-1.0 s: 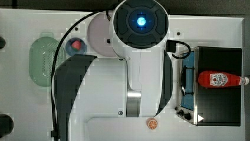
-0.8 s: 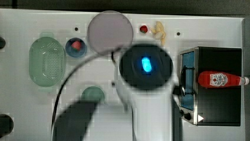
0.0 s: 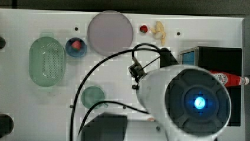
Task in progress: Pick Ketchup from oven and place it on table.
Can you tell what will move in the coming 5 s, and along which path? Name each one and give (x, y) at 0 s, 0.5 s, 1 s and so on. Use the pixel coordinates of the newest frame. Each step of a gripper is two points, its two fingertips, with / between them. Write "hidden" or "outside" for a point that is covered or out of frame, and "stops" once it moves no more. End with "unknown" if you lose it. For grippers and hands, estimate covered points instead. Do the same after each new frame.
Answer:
red ketchup bottle: (221, 79) (221, 79) (221, 79) hidden hidden (205, 73) stops
gripper: (156, 99)/(141, 75) (216, 96)/(212, 71) (230, 98)/(229, 76) (214, 89)/(214, 69) (217, 85)/(217, 71) (212, 75)/(209, 59) (150, 52)/(140, 36) (129, 77)/(119, 66) (140, 88)/(133, 78) (137, 86)/(127, 72) (138, 78)/(126, 62)

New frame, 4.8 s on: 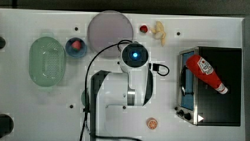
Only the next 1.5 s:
gripper: (137, 78)/(126, 63) (141, 65)/(126, 45) (138, 73)/(122, 53) (147, 70)/(131, 49)

